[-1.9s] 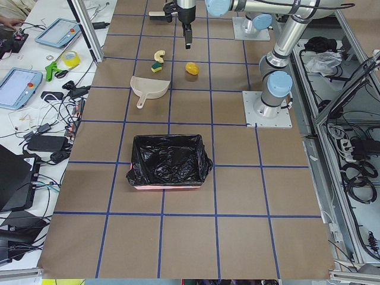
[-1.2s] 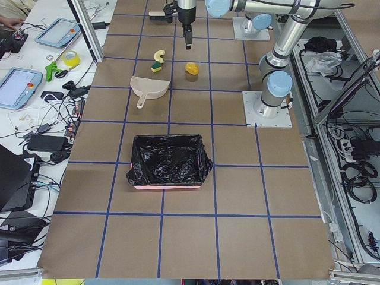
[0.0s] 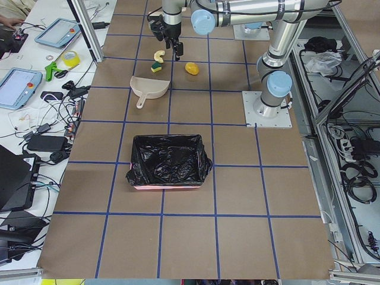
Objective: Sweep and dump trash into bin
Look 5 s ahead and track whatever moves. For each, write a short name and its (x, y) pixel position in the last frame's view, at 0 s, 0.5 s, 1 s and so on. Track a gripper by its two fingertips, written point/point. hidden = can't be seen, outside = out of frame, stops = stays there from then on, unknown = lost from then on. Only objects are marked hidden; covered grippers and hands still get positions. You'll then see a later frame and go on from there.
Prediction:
hand brush with black bristles: (165, 15) hidden hidden hidden (160, 9) (159, 10) (162, 20) (164, 31) (166, 42) (168, 53) hidden
yellow and green sponge: (156, 67) (156, 67) hidden hidden hidden hidden hidden hidden hidden hidden (149, 75)
curved pale bread piece: (159, 56) (159, 56) hidden hidden hidden hidden hidden hidden hidden hidden (151, 69)
robot's left gripper: (171, 64)/(160, 54) (158, 77)/(144, 68) (148, 87)/(134, 79) (146, 93)/(132, 86) (146, 98)/(132, 92) (146, 101)/(133, 96) (143, 101)/(137, 99) stops
robot's right gripper: (174, 12)/(173, 5) (179, 15)/(179, 9) (180, 15)/(180, 10) (180, 14)/(179, 12) (174, 8)/(174, 5) (175, 11)/(175, 9) (179, 25)/(180, 22) (184, 42)/(186, 39) (186, 50)/(187, 47) (182, 57)/(183, 55) (177, 66)/(178, 64)

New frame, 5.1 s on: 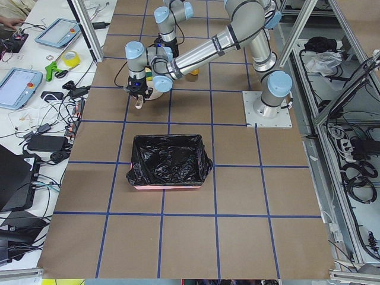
beige dustpan: (146, 90) (146, 89) (146, 89) (146, 88) (148, 87) (160, 86) (173, 85) (182, 85) stops
hand brush with black bristles: hidden hidden hidden (159, 65) (170, 44) (183, 41) (197, 38) (203, 46) (202, 58) (197, 65) (192, 72)
orange-yellow potato-like lump: (192, 68) (192, 68) (192, 68) (192, 68) (192, 68) (192, 68) (192, 68) (192, 68) (192, 71) (191, 76) (191, 80)
robot's left gripper: (144, 102)/(139, 101) (144, 102)/(138, 101) (144, 102)/(138, 101) (144, 101)/(138, 100) (145, 98)/(139, 98) (158, 96)/(153, 96) (174, 96)/(168, 95) (183, 96)/(177, 96) stops
robot's right gripper: (177, 68)/(178, 65) (175, 75)/(176, 72) (174, 79)/(174, 76) (175, 66)/(175, 64) (185, 44)/(185, 42) (205, 34)/(205, 32) (216, 39)/(217, 37) (221, 47)/(222, 44) (223, 60)/(224, 57) (216, 72)/(217, 70) (209, 76)/(209, 73)

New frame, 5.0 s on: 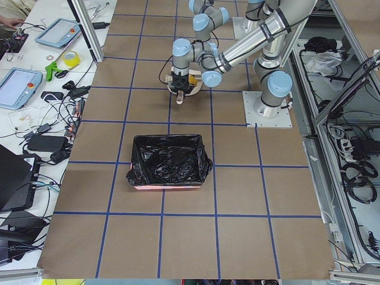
beige dustpan: (184, 85) (182, 84) (181, 82) (179, 80) (170, 77) (161, 75) (163, 89) (167, 109) (172, 130) (174, 152) (168, 156)
hand brush with black bristles: (192, 72) (190, 60) (187, 47) (184, 35) (173, 23) (162, 10) (161, 8) (163, 9) (165, 10) stops
orange-yellow potato-like lump: (191, 80) (189, 78) (188, 75) (187, 73) (180, 73) (172, 73) (174, 88) (179, 109) (182, 130) (183, 148) (184, 151)
robot's left gripper: (184, 98)/(178, 97) (183, 97)/(177, 97) (182, 97)/(177, 96) (179, 91)/(173, 90) (172, 83)/(166, 83) (162, 87)/(156, 86) (162, 106)/(155, 105) (164, 131)/(157, 129) (163, 150)/(156, 147) (159, 168)/(152, 164) (151, 181)/(145, 176)
robot's right gripper: (209, 76)/(210, 73) (206, 76)/(206, 74) (207, 63)/(208, 60) (201, 29)/(201, 27) (189, 8)/(189, 6) (177, 6)/(177, 4) (173, 7)/(173, 4) (176, 8)/(176, 6) (180, 9)/(180, 7) stops

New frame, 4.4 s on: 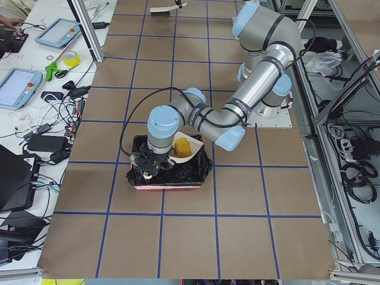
beige dustpan: (175, 151) (169, 155) (162, 160) (158, 162) (155, 163) (153, 164) (152, 158) (154, 145) (155, 130) (154, 110) (153, 90)
yellow and green sponge: hidden hidden (150, 155) (151, 155) (154, 155) (156, 155) (160, 158) (166, 165) (171, 170) stops
curved pale bread piece: hidden hidden (157, 147) (160, 148) (165, 150) (171, 152) (174, 153) stops
orange-yellow potato-like lump: (183, 147) (184, 151) (185, 154) (185, 155) (186, 154) stops
robot's left gripper: (160, 166)/(153, 162) (153, 180)/(146, 174) (140, 174)/(134, 169) (133, 165)/(129, 159) (134, 161)/(130, 155) (130, 162)/(126, 156) (123, 149)/(119, 144) (126, 141)/(123, 136) (133, 129)/(129, 124) (137, 105)/(132, 101) (140, 92)/(134, 89)
robot's right gripper: (180, 9)/(180, 6) (181, 9)/(181, 7) (180, 11)/(180, 6) (180, 11)/(180, 5) (178, 1)/outside outside outside outside outside outside outside

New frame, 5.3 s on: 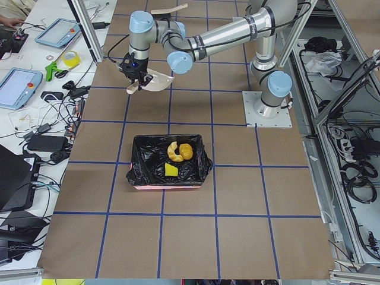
beige dustpan: (153, 80) (151, 80) (149, 81) (148, 83) (147, 87) (144, 88) (142, 89) (143, 90) stops
robot's left gripper: (139, 89)/(133, 86) (141, 89)/(135, 88) (143, 93)/(137, 92) (145, 97)/(139, 96) (145, 100)/(139, 99) (141, 101)/(136, 100) stops

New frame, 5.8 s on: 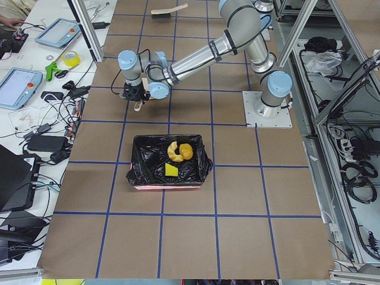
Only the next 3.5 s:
robot's left gripper: (147, 103)/(138, 102) (148, 101)/(134, 99) (147, 95)/(133, 88) (147, 83)/(138, 71) (158, 73)/(152, 60) (166, 62)/(161, 49) (170, 54)/(167, 42) (176, 49)/(173, 37)

